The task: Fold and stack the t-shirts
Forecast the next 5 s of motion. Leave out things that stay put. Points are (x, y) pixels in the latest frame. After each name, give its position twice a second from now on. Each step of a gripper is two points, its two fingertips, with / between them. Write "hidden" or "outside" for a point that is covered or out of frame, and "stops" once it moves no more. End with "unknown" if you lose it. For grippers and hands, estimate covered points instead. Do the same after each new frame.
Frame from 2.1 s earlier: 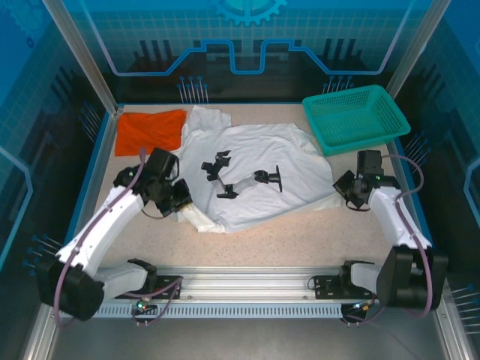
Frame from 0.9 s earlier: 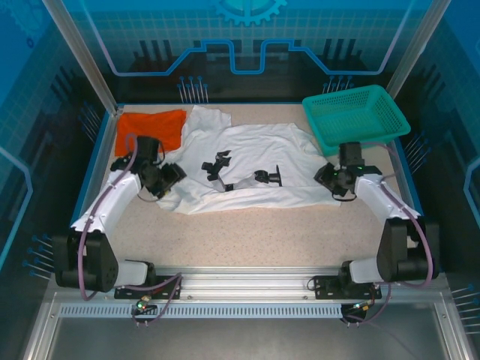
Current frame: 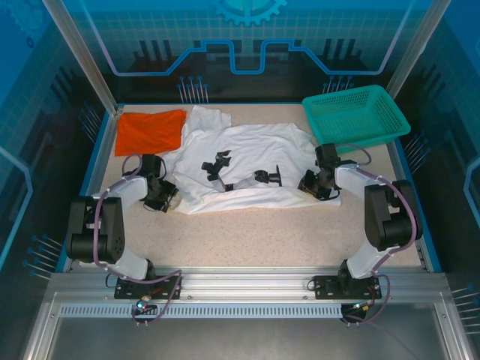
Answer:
white t-shirt with black print: (245, 165) (243, 167) (238, 173) stops
robot's left gripper: (169, 206)/(174, 197) (158, 209)/(158, 209) (145, 215)/(145, 214) (143, 203)/(152, 188) (194, 215)/(206, 203) (200, 211)/(209, 200) (203, 208)/(204, 206) (207, 193)/(208, 193) (211, 177)/(227, 176) (210, 180)/(221, 176) (192, 215)/(203, 211)
robot's right gripper: (302, 189)/(308, 193) (312, 190)/(318, 194) (312, 195)/(319, 203) (309, 190)/(322, 200) (300, 185)/(315, 192) (293, 188)/(308, 192) (293, 187)/(307, 192) (292, 188)/(307, 193) (294, 189)/(309, 194) (312, 192)/(322, 197) (298, 206)/(309, 210)

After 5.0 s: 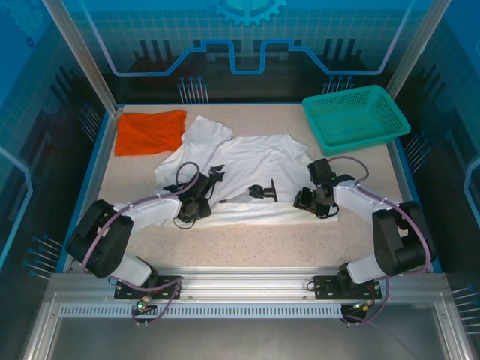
white t-shirt with black print: (236, 176) (231, 188) (232, 197) stops
robot's left gripper: (193, 215)/(204, 211) (176, 234)/(187, 229) (179, 242)/(191, 237) (184, 178)/(201, 168) (196, 132)/(210, 125) (191, 123)/(204, 119) (196, 123)/(206, 120) (200, 128)/(208, 127) (204, 129)/(204, 129) stops
robot's right gripper: (298, 206)/(309, 210) (294, 223)/(306, 227) (303, 238)/(315, 243) (309, 189)/(325, 195) (310, 172)/(320, 176) (305, 169)/(316, 172) (305, 168)/(316, 170) (305, 167)/(316, 170) (309, 166)/(320, 170) (310, 164)/(319, 167) (306, 170)/(317, 173)

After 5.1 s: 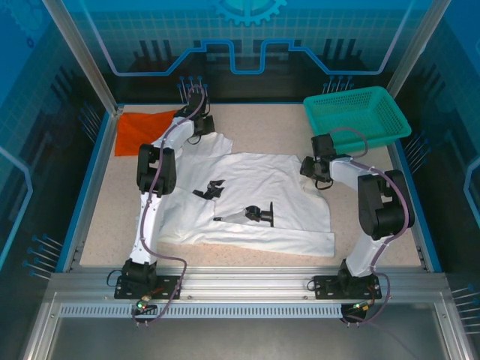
white t-shirt with black print: (232, 197) (232, 197) (232, 197) (232, 197) (234, 196) (235, 195) (235, 195) (235, 200) (235, 205) (235, 208) (235, 210)
robot's left gripper: (205, 130)/(206, 130) (206, 129)/(206, 129) (206, 129)/(206, 129) (206, 129)/(206, 129) (206, 130)/(206, 129) (204, 114)/(205, 114) (199, 127)/(199, 127) (185, 144)/(186, 144) (173, 168)/(173, 168) (160, 184)/(161, 184) (150, 194)/(154, 191)
robot's right gripper: (306, 170)/(316, 173) (307, 173)/(316, 178) (311, 170)/(317, 175) (313, 169)/(315, 171) (313, 168)/(313, 168) (317, 144)/(317, 144) (323, 148)/(323, 148) (334, 173)/(334, 173) (334, 179)/(334, 179) (335, 183)/(335, 183) (336, 184)/(336, 184)

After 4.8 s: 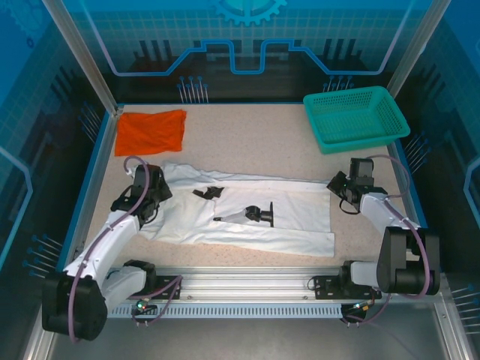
robot's left gripper: (157, 188)/(157, 188) (133, 197)/(148, 185) (170, 171)/(180, 166) (170, 175)/(180, 171) (158, 175)/(170, 169) (184, 164)/(194, 158) (187, 178)/(194, 173) (184, 178)/(190, 174) stops
robot's right gripper: (335, 184)/(335, 184) (343, 185)/(351, 195) (312, 172)/(317, 176) (309, 183)/(315, 186) (312, 181)/(322, 190) (231, 161)/(241, 161) (211, 178)/(219, 176) (207, 183)/(214, 181) (209, 183)/(211, 182) (208, 183)/(210, 182) (210, 188)/(211, 187)

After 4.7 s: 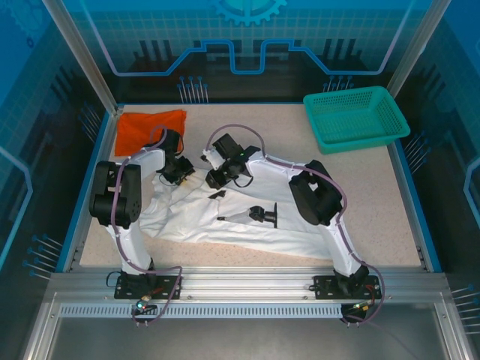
white t-shirt with black print: (238, 211) (238, 211) (238, 211) (238, 211) (240, 210) (252, 205) (268, 199) (268, 199) (272, 196) (268, 188) (254, 184)
robot's left gripper: (185, 180)/(191, 175) (185, 180)/(190, 175) (185, 180)/(190, 175) (183, 179)/(191, 173) (197, 176)/(204, 172) (230, 160)/(238, 158) (259, 151)/(272, 148) (207, 157)/(219, 153) (209, 161)/(218, 159) (223, 138)/(235, 135) (219, 124)/(236, 118)
robot's right gripper: (209, 184)/(210, 183) (210, 193)/(211, 192) (219, 208)/(221, 204) (232, 202)/(238, 197) (281, 189)/(291, 191) (285, 199)/(294, 203) (286, 208)/(298, 215) (283, 209)/(297, 210) (264, 236)/(276, 233) (235, 220)/(248, 221) (212, 210)/(227, 213)

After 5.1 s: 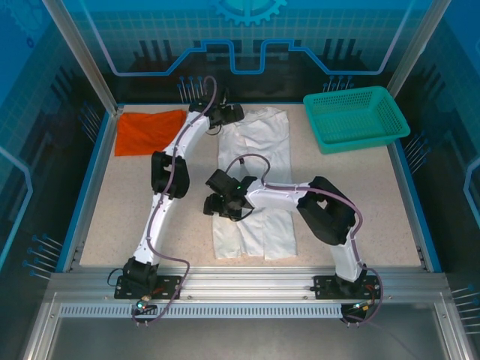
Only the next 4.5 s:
white t-shirt with black print: (253, 184) (253, 184) (253, 184) (253, 184) (254, 184) (254, 185) (256, 190) (255, 177) (255, 164) (255, 161)
robot's left gripper: (219, 122)/(238, 115) (203, 140)/(221, 132) (202, 249)/(214, 245) (211, 258)/(222, 254) (216, 257)/(222, 255) (217, 257)/(217, 257) (215, 262)/(215, 262) (223, 221)/(223, 221) (222, 182)/(222, 182) (223, 172)/(223, 172)
robot's right gripper: (209, 211)/(226, 214) (256, 215)/(272, 217) (294, 248)/(304, 252) (289, 250)/(299, 254) (291, 252)/(296, 254) (296, 258)/(296, 258) (300, 266)/(300, 266) (294, 222)/(294, 222) (291, 178)/(291, 178) (289, 168)/(289, 168)

